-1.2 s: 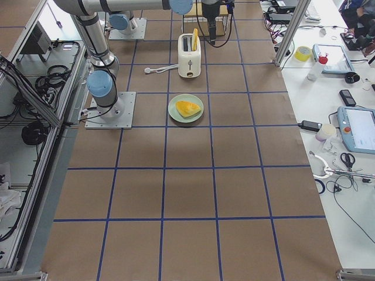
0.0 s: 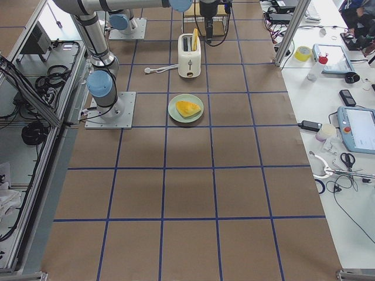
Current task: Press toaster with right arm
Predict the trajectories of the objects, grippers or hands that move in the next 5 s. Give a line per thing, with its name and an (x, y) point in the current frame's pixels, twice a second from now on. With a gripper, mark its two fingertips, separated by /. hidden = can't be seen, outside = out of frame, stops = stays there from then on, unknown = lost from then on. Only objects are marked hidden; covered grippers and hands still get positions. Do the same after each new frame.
black robot gripper: (209, 43)/(210, 43) (203, 51)/(205, 51) (197, 58)/(200, 58) (192, 65)/(194, 65) (191, 68)/(194, 68) (191, 70)/(193, 70) (190, 72)/(192, 72) (190, 74)/(192, 74) (191, 77)/(193, 77) (192, 75)/(194, 75) (197, 64)/(199, 64)

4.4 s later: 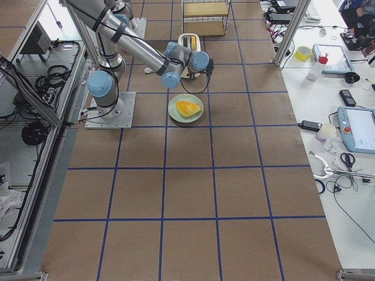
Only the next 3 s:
black robot gripper: (191, 77)/(193, 77) (195, 66)/(198, 66) (200, 56)/(202, 56) (204, 45)/(206, 45) (206, 43)/(208, 43) (209, 42)/(210, 42) (211, 42)/(213, 42)

